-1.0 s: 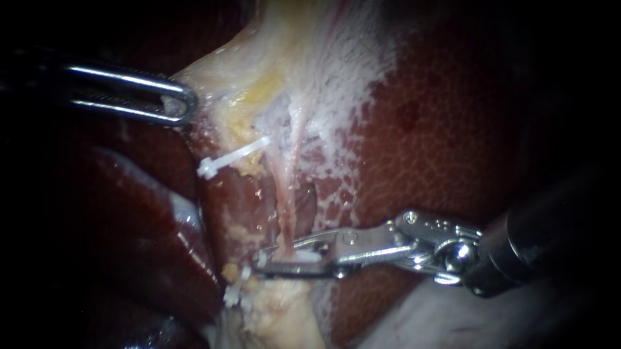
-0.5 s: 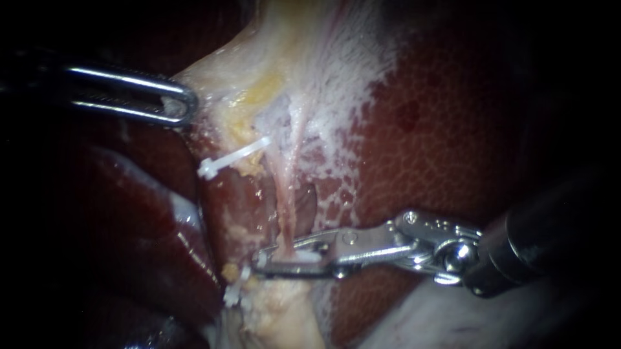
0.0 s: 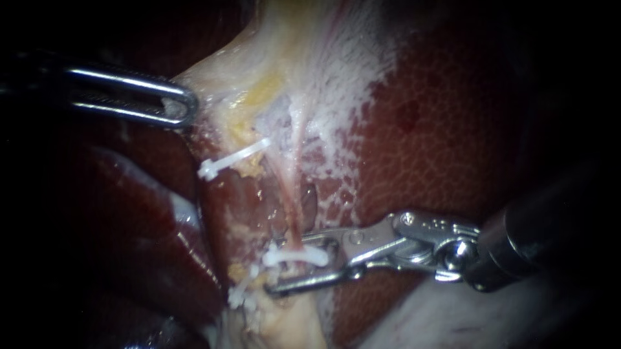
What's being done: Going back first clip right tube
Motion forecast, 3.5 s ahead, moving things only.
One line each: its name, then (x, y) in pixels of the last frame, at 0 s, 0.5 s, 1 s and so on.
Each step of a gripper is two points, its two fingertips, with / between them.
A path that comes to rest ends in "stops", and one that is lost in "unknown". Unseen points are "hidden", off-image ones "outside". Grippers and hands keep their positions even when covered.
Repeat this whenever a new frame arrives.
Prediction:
curved white clip: (296, 256) (293, 257) (294, 258) (296, 257) (299, 257) (305, 256) stops
straight white clip: (234, 158) (233, 159) (233, 161) (234, 163) (236, 165) (253, 172) (279, 179) (292, 181)
pale yellowish gallbladder: (267, 79) (267, 80) (267, 80) (268, 81) (269, 82) (275, 85) (287, 87) (292, 88)
left gripper: (197, 105)/(194, 113) (196, 106)/(193, 114) (196, 108)/(193, 116) (198, 110)/(195, 119) (200, 112)/(197, 121) (219, 125)/(216, 133) (247, 139)/(244, 146) (260, 146)/(257, 152)
right gripper: (267, 244)/(266, 290) (270, 222)/(273, 282) (299, 219)/(304, 280) (344, 188)/(348, 253) (389, 157)/(393, 225) (388, 165)/(393, 234) (387, 169)/(393, 238) (387, 171)/(393, 240)

